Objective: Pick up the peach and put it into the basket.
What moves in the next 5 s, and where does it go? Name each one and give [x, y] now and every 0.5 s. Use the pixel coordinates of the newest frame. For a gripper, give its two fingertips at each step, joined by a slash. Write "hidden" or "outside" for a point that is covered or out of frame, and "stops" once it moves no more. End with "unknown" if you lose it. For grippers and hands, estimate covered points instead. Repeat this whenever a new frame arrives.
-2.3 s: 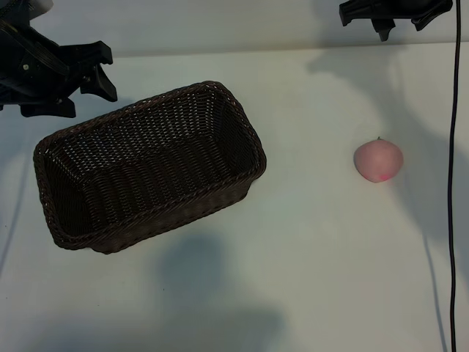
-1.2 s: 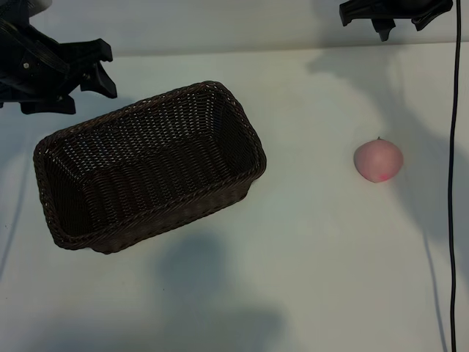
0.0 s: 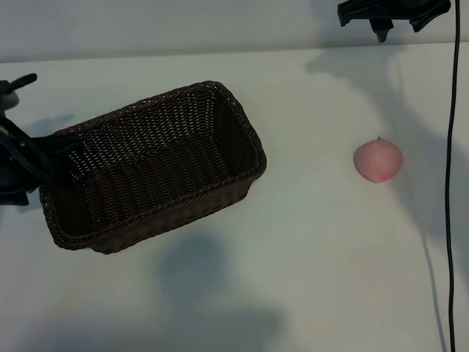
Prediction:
dark brown wicker basket: [149, 166] [150, 167] [151, 167] [156, 165] [169, 153] [179, 115] [198, 105] [216, 126] [218, 131] stops
robot's left gripper: [29, 198]/[66, 182] [48, 210]/[83, 196] [64, 207]/[80, 200] [66, 205]/[82, 197] [77, 170]/[91, 162] [89, 127]/[102, 118] [123, 110]/[135, 102] [141, 139]/[152, 130] [142, 139]/[157, 128] [111, 110]/[140, 93] [57, 104]/[93, 93]

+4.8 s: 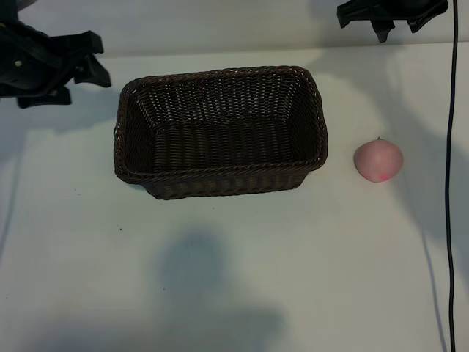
pink peach: [378, 160] [378, 160] [378, 160] [378, 160] [378, 160] [380, 162] [385, 139] [392, 94] [367, 83] [321, 103] [274, 122]
robot's left gripper: [75, 95]/[108, 81] [56, 107]/[92, 96] [54, 111]/[91, 100] [52, 114]/[89, 105] stops
robot's right gripper: [381, 37]/[409, 28] [381, 37]/[409, 28] [363, 44]/[392, 37] [365, 80]/[397, 72] [369, 128]/[399, 122] [379, 158]/[399, 155] [387, 149]/[390, 149] [397, 71]/[400, 70] [350, 69]/[353, 68] [278, 74]/[280, 73] [261, 120]/[263, 119]

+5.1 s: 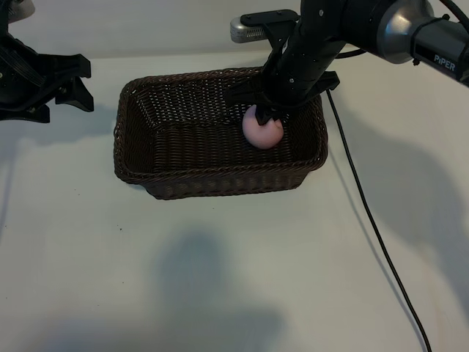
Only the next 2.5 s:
pink peach: [263, 127] [260, 136] [266, 132] stops
robot's right gripper: [259, 120]/[264, 119] [252, 105]/[280, 98] [301, 70]/[330, 63] [328, 60]/[357, 53] stops

